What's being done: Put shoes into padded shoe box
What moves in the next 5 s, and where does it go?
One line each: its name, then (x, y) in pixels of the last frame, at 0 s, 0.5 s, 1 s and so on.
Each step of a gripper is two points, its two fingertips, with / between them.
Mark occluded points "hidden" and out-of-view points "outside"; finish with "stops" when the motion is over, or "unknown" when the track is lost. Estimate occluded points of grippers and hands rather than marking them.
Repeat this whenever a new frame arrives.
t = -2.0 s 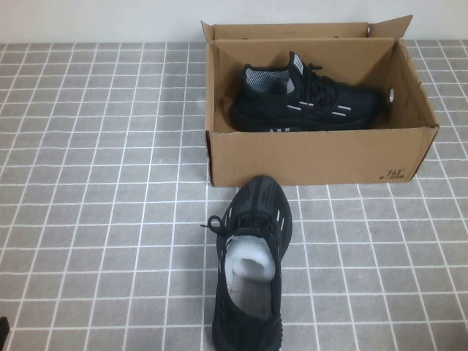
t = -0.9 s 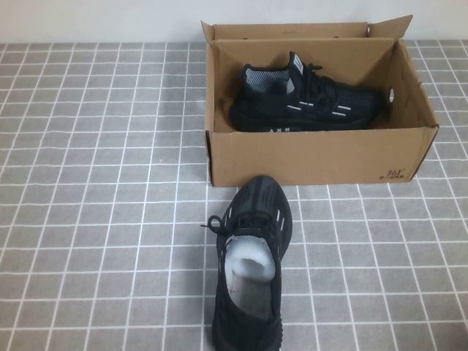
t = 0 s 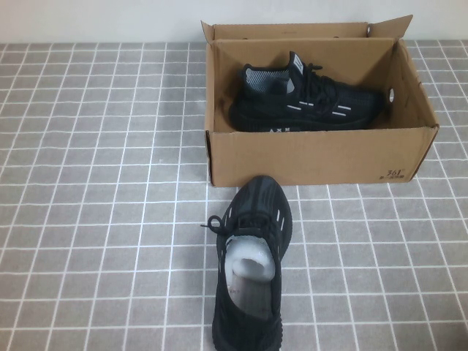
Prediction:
black knit sneaker: (252, 265) (252, 265) (252, 265) (252, 265) (252, 265) (252, 265) (296, 245) (341, 154) (346, 86) (334, 89) (327, 95)
robot's left gripper: outside outside (45, 173)/(45, 173) (158, 191)/(158, 191) (238, 216)/(245, 246) (253, 233)/(258, 256) (274, 232)/(275, 233) (328, 102)/(329, 102) (331, 33)/(331, 33) (336, 47)/(337, 46) (337, 58)/(337, 58)

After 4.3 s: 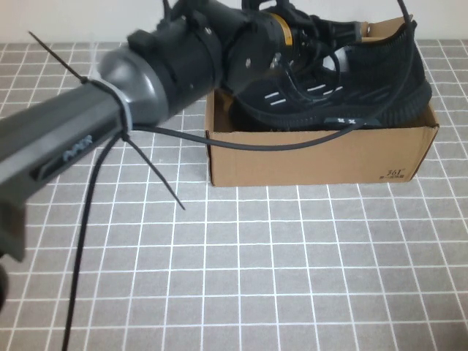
black knit sneaker: (336, 86) (330, 92) (323, 98) (316, 105) (309, 116) stops
robot's left gripper: (337, 46)/(337, 46) (335, 53)/(335, 52) (340, 70)/(340, 70) (334, 66)/(350, 62) outside outside outside outside outside outside outside

